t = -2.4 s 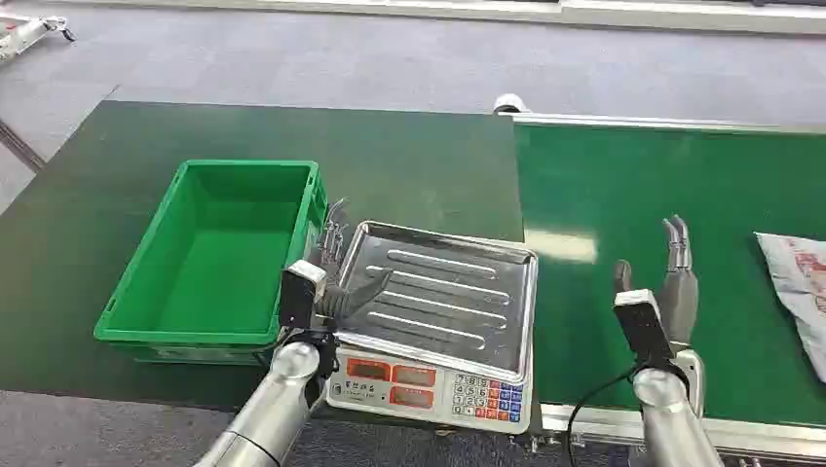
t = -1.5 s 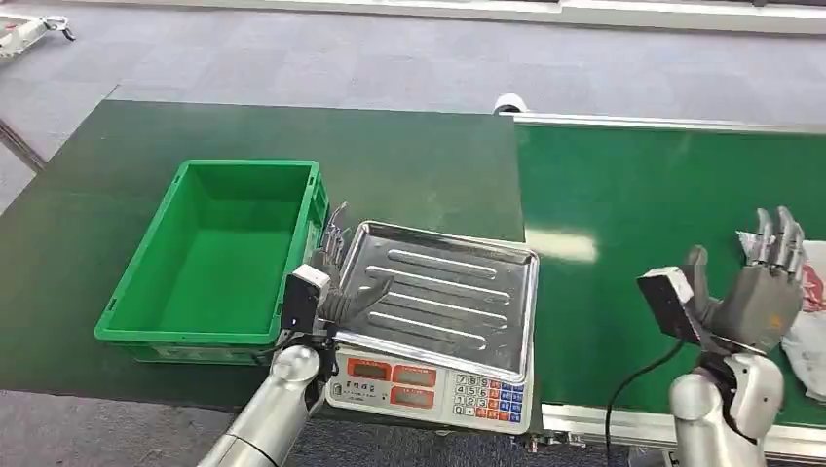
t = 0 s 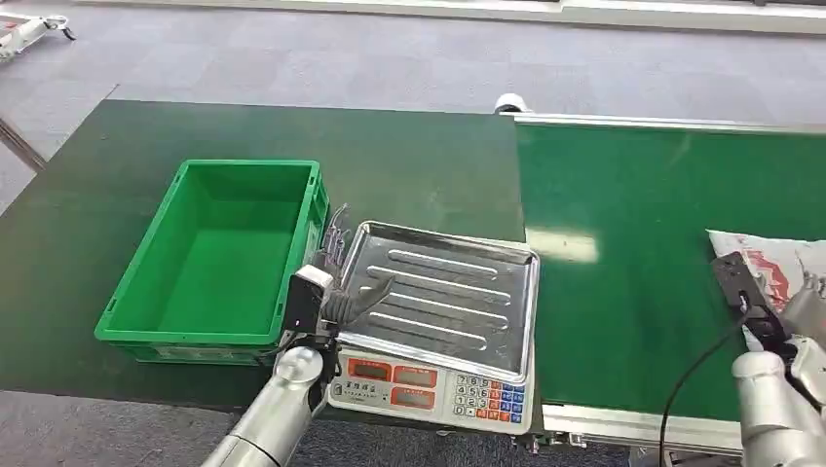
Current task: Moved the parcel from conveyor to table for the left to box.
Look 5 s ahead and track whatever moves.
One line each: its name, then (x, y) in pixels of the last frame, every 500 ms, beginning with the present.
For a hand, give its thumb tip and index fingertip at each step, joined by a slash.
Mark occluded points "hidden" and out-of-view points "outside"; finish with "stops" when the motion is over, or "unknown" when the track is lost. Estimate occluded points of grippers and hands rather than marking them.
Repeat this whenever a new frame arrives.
grey plastic parcel with red print: (786, 310) (779, 310) (770, 310) (760, 310) (751, 310) (742, 310) (724, 310) (696, 305) (706, 299) (725, 292) (745, 285)
left robot hand: (395, 276)/(347, 204) (396, 274)/(348, 205) (396, 273)/(347, 207) (394, 276)/(345, 207) (398, 273)/(349, 205) (402, 272)/(353, 206) (400, 271)/(348, 207) (393, 274)/(342, 209) (389, 268)/(336, 203) (386, 260)/(329, 197) (384, 252)/(323, 190)
right robot hand: (761, 276)/(808, 273) (753, 315)/(790, 312) (745, 329)/(781, 321) (743, 278)/(793, 265) (743, 255)/(805, 234) (718, 318)/(752, 306) (688, 326)/(714, 313) (663, 315)/(682, 303) (679, 299)/(708, 296) (705, 284)/(748, 291) (730, 268)/(787, 285)

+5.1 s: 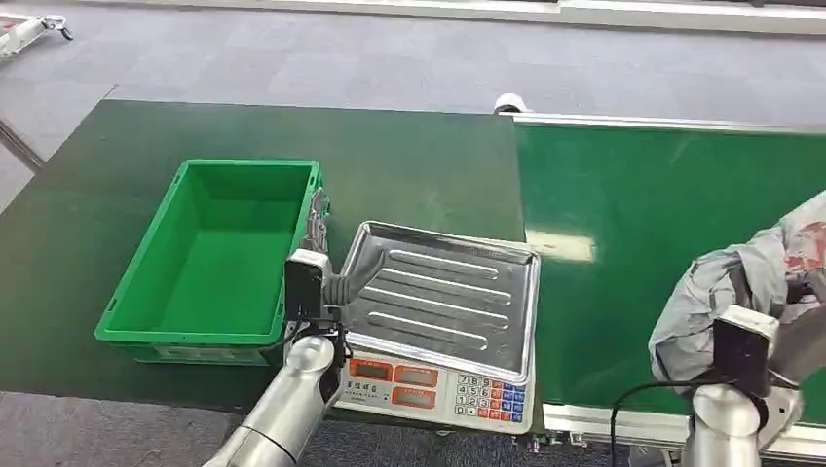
grey plastic parcel with red print: (749, 284) (555, 238) (473, 246) (435, 266) (422, 275) (430, 277) (455, 269) (479, 261) (487, 257) (472, 268) (459, 276)
left robot hand: (383, 250)/(321, 188) (362, 227)/(283, 181) (357, 222)/(276, 180) (354, 223)/(274, 182) stops
right robot hand: (736, 264)/(795, 284) (566, 246)/(577, 210) (455, 273)/(459, 233) (418, 297)/(431, 249) (416, 307)/(412, 237) (450, 280)/(461, 206) (477, 272)/(486, 212) (503, 265)/(510, 218) (527, 263)/(518, 214) (532, 258)/(548, 191) (588, 238)/(634, 176)

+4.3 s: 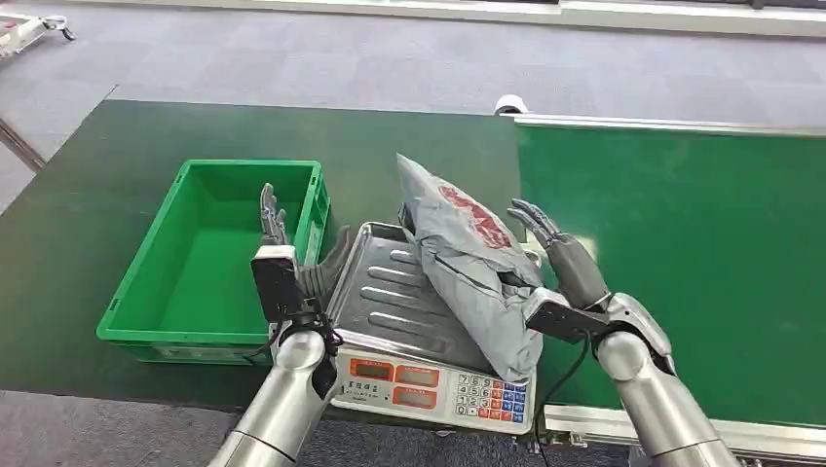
grey plastic parcel with red print: (475, 266) (467, 271) (446, 283) (425, 295) (417, 299) (423, 302) (429, 302) (431, 304) (426, 301) (394, 278) (241, 232)
left robot hand: (347, 226)/(268, 183) (347, 226)/(268, 183) (353, 227)/(276, 182) (359, 229)/(284, 181) (385, 244)/(319, 184) (465, 317)/(447, 226) (470, 328)/(478, 245) (468, 315)/(475, 268) (453, 293)/(454, 279) (391, 236)/(362, 240) (201, 178)/(155, 206)
right robot hand: (508, 276)/(508, 210) (568, 231)/(607, 163) (619, 248)/(675, 197) (670, 264)/(743, 231) (662, 286)/(733, 259) (638, 290)/(702, 258) (634, 295)/(694, 263) (635, 295)/(696, 262) (637, 295)/(698, 263) (638, 299)/(700, 266) (643, 310)/(705, 280)

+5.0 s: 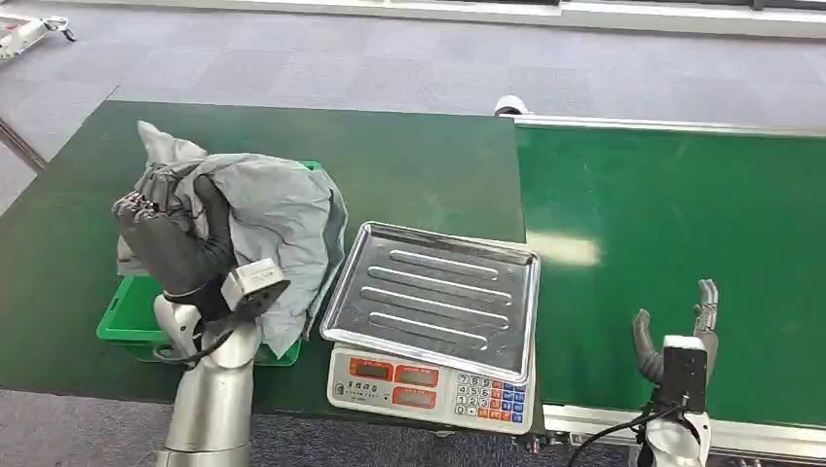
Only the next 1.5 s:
grey plastic parcel with red print: (241, 232) (246, 248) stops
left robot hand: (201, 178)/(155, 206) (243, 201)/(222, 194) (228, 203)/(168, 155) (216, 194)/(178, 161)

